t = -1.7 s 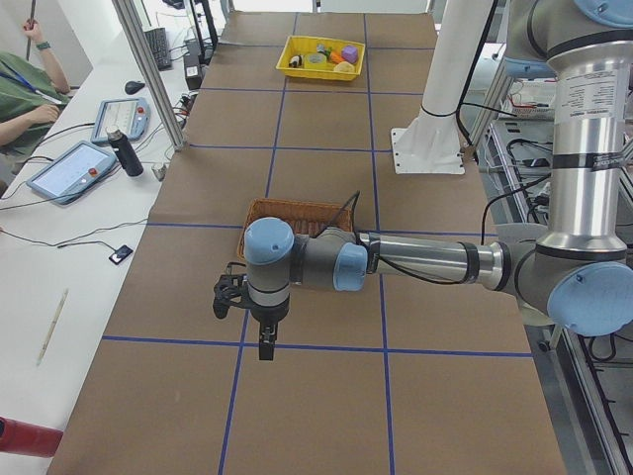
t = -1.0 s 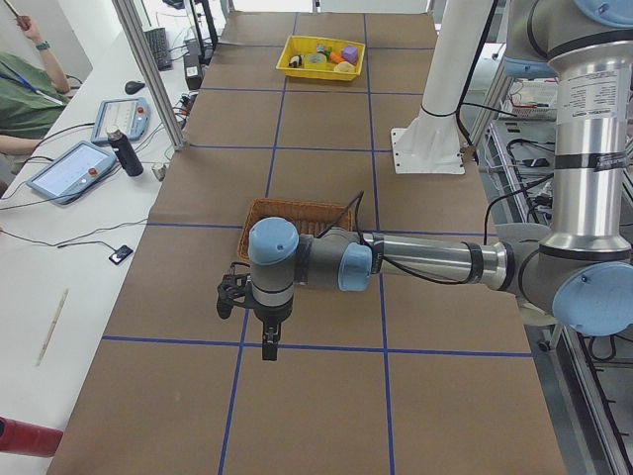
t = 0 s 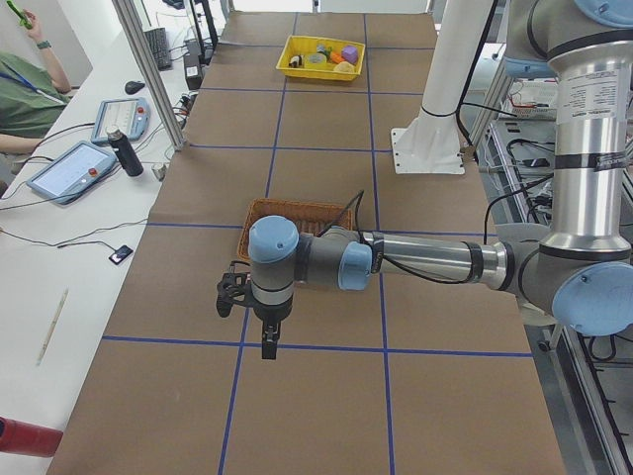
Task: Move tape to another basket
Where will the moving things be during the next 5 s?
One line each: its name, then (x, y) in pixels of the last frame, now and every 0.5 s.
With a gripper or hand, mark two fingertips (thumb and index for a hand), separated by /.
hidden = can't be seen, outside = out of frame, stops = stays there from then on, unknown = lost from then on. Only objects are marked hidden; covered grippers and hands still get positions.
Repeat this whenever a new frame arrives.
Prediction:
hand on the left: (23, 20)/(22, 12) (22, 21)/(21, 13) (22, 21)/(20, 14) (18, 18)/(16, 12) (14, 12)/(10, 7) (9, 7)/(5, 2) outside outside outside outside outside
robot's left gripper: (270, 354)/(274, 319) (264, 335)/(271, 301) (258, 332)/(266, 298) (260, 339)/(267, 305) stops
robot's right gripper: (315, 8)/(315, 0) (302, 5)/outside (298, 14)/(293, 8) (306, 31)/(296, 26) (313, 48)/(303, 44) (315, 55)/(306, 51) (313, 59)/(305, 55) stops

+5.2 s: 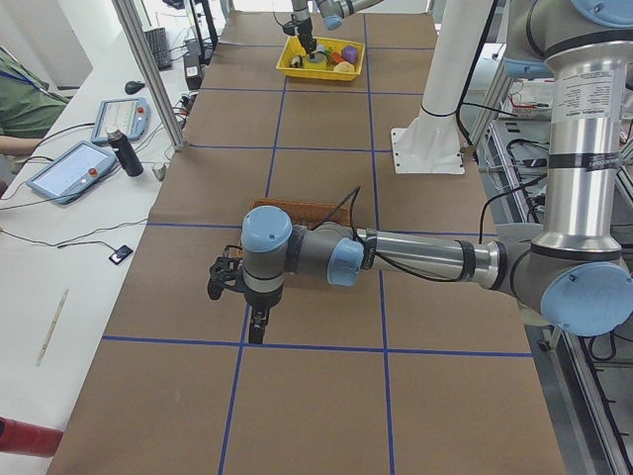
yellow tape roll: (315, 61) (307, 55) (298, 49) (293, 47) (291, 47) (290, 47) (307, 51) (325, 54) (336, 54) (340, 50) (342, 46)
robot's left gripper: (258, 339)/(265, 305) (258, 339)/(266, 305) (253, 339)/(262, 305) (214, 336)/(227, 301) (203, 286)/(211, 250) (225, 215)/(217, 182) (253, 148)/(236, 119) (299, 105)/(284, 78) (310, 85)/(295, 58) (312, 65)/(297, 38) (319, 59)/(303, 33)
robot's right gripper: (312, 61)/(308, 59) (308, 57)/(306, 56) (298, 47)/(296, 46) (286, 45)/(286, 45) (287, 50)/(287, 50) (291, 50)/(292, 52) (308, 63)/(308, 66) (326, 66)/(327, 70) (338, 62)/(338, 66) (341, 57)/(341, 62) (341, 55)/(341, 60)

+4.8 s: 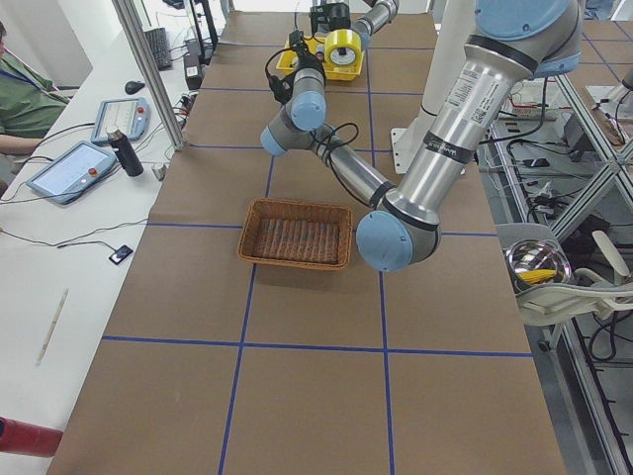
hand on the left: outside outside outside (101, 23)/(111, 26) (100, 21)/(109, 24) (77, 27)/(84, 26) (42, 38)/(45, 31) (27, 49)/(27, 41) (27, 62)/(23, 55) stops
robot's left gripper: (317, 61)/(301, 35) (321, 55)/(305, 31) (323, 55)/(307, 32) (328, 55)/(311, 33) (334, 54)/(317, 33) (339, 51)/(322, 31) (342, 48)/(326, 28) (342, 44)/(329, 28) (342, 44)/(330, 30) (340, 42)/(331, 31) (338, 39)/(334, 34)

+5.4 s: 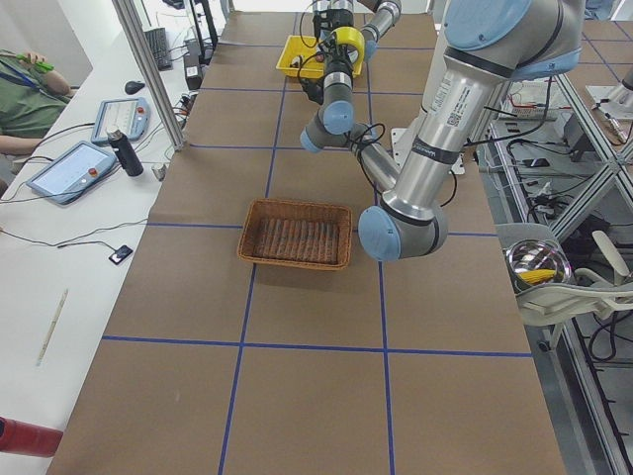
yellow tape roll: (347, 46) (336, 58) (321, 73) (292, 78) (264, 98) (275, 140) (285, 182) (292, 213) (294, 222) (296, 231) (298, 237)
hand on the left: (30, 61)/(24, 54) (27, 57)/(21, 50) (23, 50)/(16, 44) (22, 43)/(18, 36) (24, 35)/(22, 28) (22, 30)/(19, 27) (21, 25)/(16, 25) (20, 21)/(13, 23) (19, 20)/(12, 19) stops
robot's left gripper: (338, 40)/(334, 35) (335, 45)/(331, 40) (322, 73)/(320, 67) (294, 66)/(293, 58) (251, 84)/(252, 76) (242, 147)/(243, 141) (272, 195)/(273, 190) (300, 206)/(300, 201) (301, 216)/(302, 212) (296, 230)/(297, 224) (287, 231)/(291, 212)
robot's right gripper: (341, 46)/(340, 68) (334, 39)/(331, 59) (307, 30)/(304, 47) (275, 19)/(273, 28) (253, 14)/(250, 13) (258, 21)/(256, 13) (275, 24)/(270, 15) (287, 16)/(283, 8) (296, 6)/outside (301, 2)/outside outside

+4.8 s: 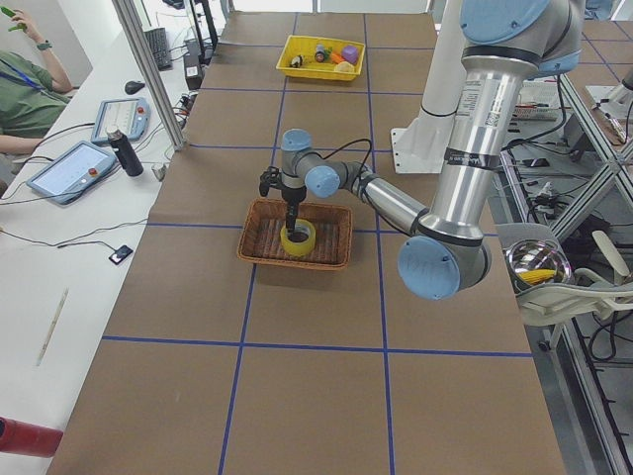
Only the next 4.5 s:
hand on the left: (17, 18)/(10, 14) (16, 20)/(8, 19) (15, 23)/(5, 24) (15, 25)/(5, 28) (17, 24)/(9, 27) (20, 24)/(13, 27) (21, 23)/(15, 27) (22, 22)/(16, 27) (24, 21)/(18, 22) (27, 20)/(21, 16)
robot's left gripper: (291, 231)/(295, 216) (274, 235)/(282, 216) (267, 280)/(273, 250) (270, 330)/(274, 296) (288, 354)/(292, 318) (295, 362)/(297, 326) stops
robot's right gripper: outside outside outside outside (312, 5)/outside (312, 8)/outside (309, 13)/(308, 4) stops

